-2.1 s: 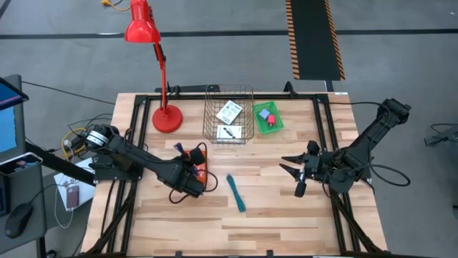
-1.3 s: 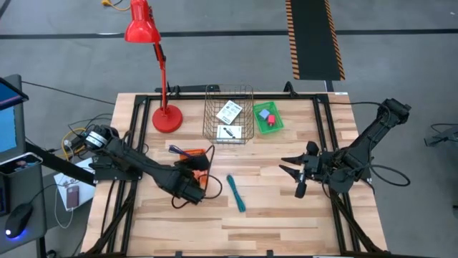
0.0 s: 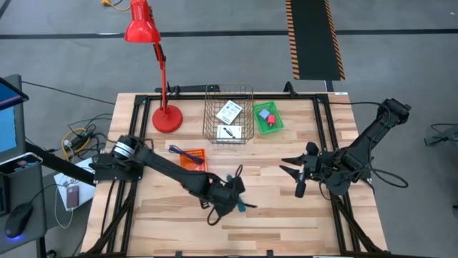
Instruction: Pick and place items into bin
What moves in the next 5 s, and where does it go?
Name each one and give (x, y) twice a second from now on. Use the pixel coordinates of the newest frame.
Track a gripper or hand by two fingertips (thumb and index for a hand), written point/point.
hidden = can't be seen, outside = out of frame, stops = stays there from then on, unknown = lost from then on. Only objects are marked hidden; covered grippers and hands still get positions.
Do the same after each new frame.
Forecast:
teal bundled cable: (236, 193) (236, 193) (236, 193) (235, 192) (235, 191) hidden (205, 168) (197, 163) (188, 162) (185, 165) (190, 167)
robot's left gripper: (234, 193)/(228, 196) (236, 196)/(231, 199) (239, 194)/(234, 197) (240, 194)/(234, 197) (237, 196)/(236, 196) (235, 187)/(234, 187) (209, 170)/(209, 170) (207, 170)/(207, 170) (191, 163)/(191, 163) (188, 165)/(188, 165) (191, 166)/(188, 171)

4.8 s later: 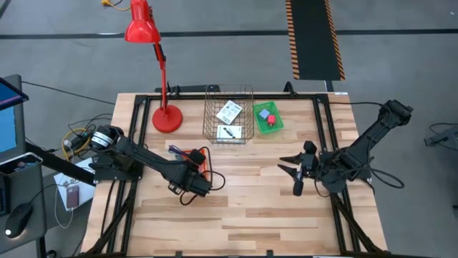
robot's left gripper: (191, 167)/(189, 170) (196, 170)/(193, 176) (181, 169)/(178, 177) (180, 173)/(175, 181) (180, 173)/(176, 179) (179, 171)/(175, 177) (173, 171)/(169, 178) (160, 166)/(156, 173) (170, 159)/(167, 166) (174, 154)/(172, 161) (176, 146)/(176, 152)
robot's right gripper: (278, 164)/(280, 159) (278, 165)/(279, 160) (278, 177)/(277, 171) (316, 175)/(311, 169) (331, 171)/(326, 165) (320, 173)/(316, 168) (311, 180)/(306, 175) (314, 183)/(309, 178) (307, 186)/(303, 181) (296, 179)/(292, 174) (285, 161)/(284, 156)

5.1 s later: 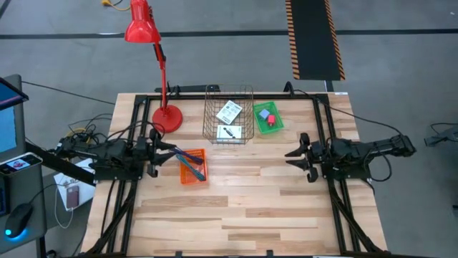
human hand: outside outside outside outside outside (0, 247)/(4, 230) (1, 220)/(15, 209) stops

